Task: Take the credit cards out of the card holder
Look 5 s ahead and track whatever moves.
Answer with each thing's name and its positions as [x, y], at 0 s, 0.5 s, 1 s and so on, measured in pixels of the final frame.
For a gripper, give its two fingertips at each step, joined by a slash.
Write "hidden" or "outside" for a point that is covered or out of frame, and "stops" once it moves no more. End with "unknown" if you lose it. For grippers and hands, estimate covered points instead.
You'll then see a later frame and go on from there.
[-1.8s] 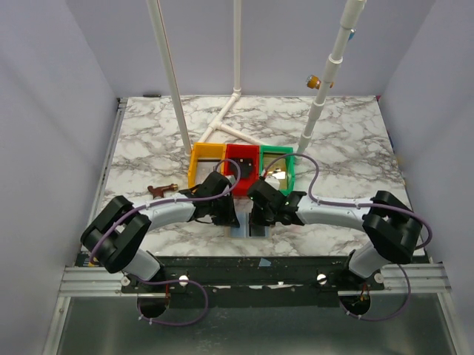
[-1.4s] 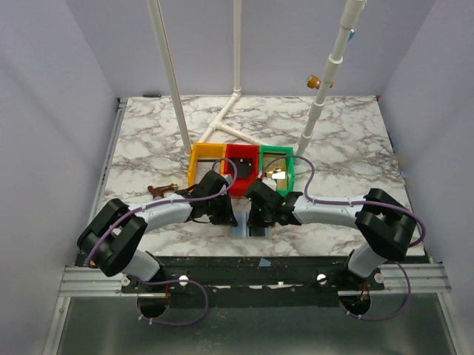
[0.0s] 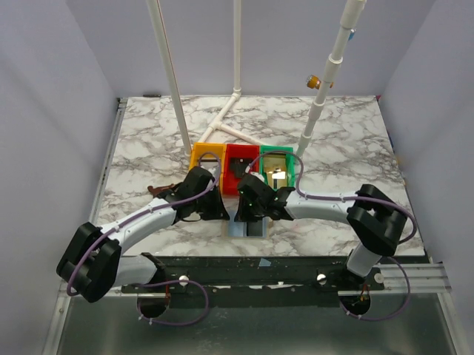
robot's left gripper: [229, 217]/[229, 217] [243, 216]/[243, 216] [246, 220]/[246, 220] [246, 221]/[246, 221] [244, 225]/[245, 225] [244, 224]/[247, 224] [245, 224]/[246, 224] [244, 224]/[245, 224] [243, 225]/[243, 225] stops
robot's right gripper: [236, 219]/[236, 219] [252, 217]/[252, 217] [261, 222]/[261, 222] stops

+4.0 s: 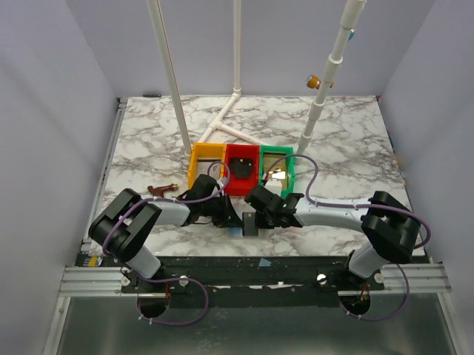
black credit card: [250, 224] [250, 224] [249, 224] [246, 223] [243, 223] [240, 223] [237, 223] [236, 223] [235, 222] [236, 220] [237, 210]
robot's left gripper: [243, 225]/[244, 224] [243, 224]/[243, 224] [241, 224]/[241, 224] [239, 222]/[239, 222] [236, 223]/[236, 223] [233, 221]/[233, 221] [230, 221]/[230, 221] [229, 221]/[229, 221] [229, 221]/[229, 221] [229, 219]/[229, 219] [229, 213]/[229, 213]
robot's right gripper: [258, 223]/[258, 223] [258, 224]/[258, 224] [259, 223]/[259, 223] [259, 223]/[259, 223] [259, 223]/[259, 223] [259, 223]/[259, 223] [261, 223]/[261, 223] [264, 223]/[264, 223] [267, 224]/[267, 224] [258, 216]/[273, 216] [257, 210]/[282, 211]

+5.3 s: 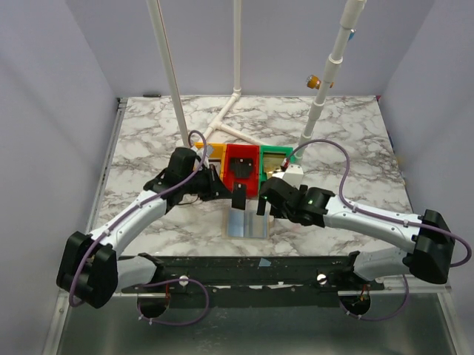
black credit card: [238, 196] [241, 176] [244, 163] [246, 163] [247, 164] [248, 167] stops
robot's left gripper: [232, 195]/[232, 195] [236, 166]/[236, 166] [243, 159]/[243, 159] [248, 158]/[248, 158] [246, 162]/[251, 160] [241, 155]/[254, 153] [232, 170]/[245, 168] [223, 197]/[236, 195] [240, 212]/[252, 212] [257, 219]/[257, 219] [260, 225]/[260, 225]

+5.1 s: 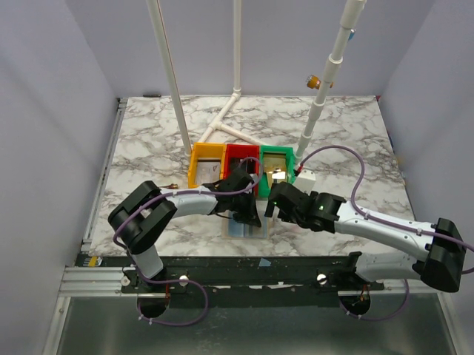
robot's left gripper: [260, 225]/[260, 225] [257, 224]/[257, 224] [249, 222]/[249, 222] [243, 223]/[243, 223] [241, 223]/[241, 223] [241, 223]/[241, 223] [240, 223]/[240, 223] [238, 220]/[238, 220] [235, 220]/[235, 220] [231, 216]/[231, 216] [229, 215]/[229, 215]
robot's right gripper: [268, 208]/[294, 213] [268, 209]/[294, 214] [264, 212]/[289, 216] [254, 212]/[278, 214] [254, 215]/[264, 216] [253, 217]/[253, 217] [251, 223]/[251, 223] [246, 224]/[246, 224] [242, 224]/[242, 224] [237, 225]/[237, 225] [231, 225]/[231, 225]

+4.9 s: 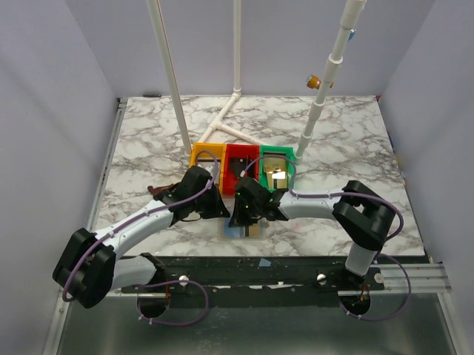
robot's left gripper: [229, 215]/[229, 215] [230, 215]/[230, 215] [233, 218]/[233, 218] [235, 218]/[235, 218] [235, 218]/[235, 218] [236, 218]/[236, 218] [235, 220]/[235, 220] [235, 221]/[235, 221] [235, 221]/[235, 221] [234, 222]/[236, 222] [235, 225]/[240, 223]
robot's right gripper: [230, 225]/[230, 225] [237, 217]/[239, 217] [248, 217]/[260, 218] [257, 220]/[258, 220] [259, 222]/[259, 222] [254, 222]/[254, 222] [259, 222]/[259, 222] [260, 223]/[260, 223] [256, 223]/[256, 223] stops

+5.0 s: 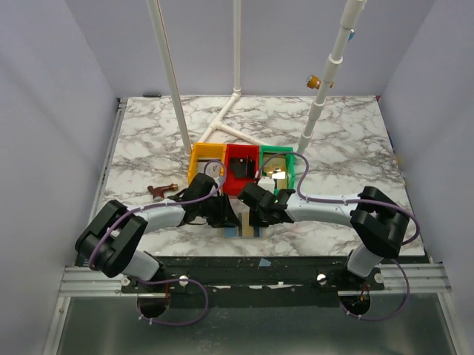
gold credit card with black stripe: [246, 225] [245, 225] [245, 225] [245, 225] [245, 225] [244, 225] [244, 225] [243, 225] [240, 224] [236, 224] [233, 225]
robot's left gripper: [235, 225]/[240, 223] [237, 225]/[240, 224] [238, 226]/[240, 225] [239, 227]/[239, 227] [238, 227]/[239, 226] [237, 227]/[237, 227] [237, 226]/[237, 226] [235, 226]/[235, 226] [233, 226]/[233, 226] [230, 225]/[230, 225] [225, 225]/[225, 225]

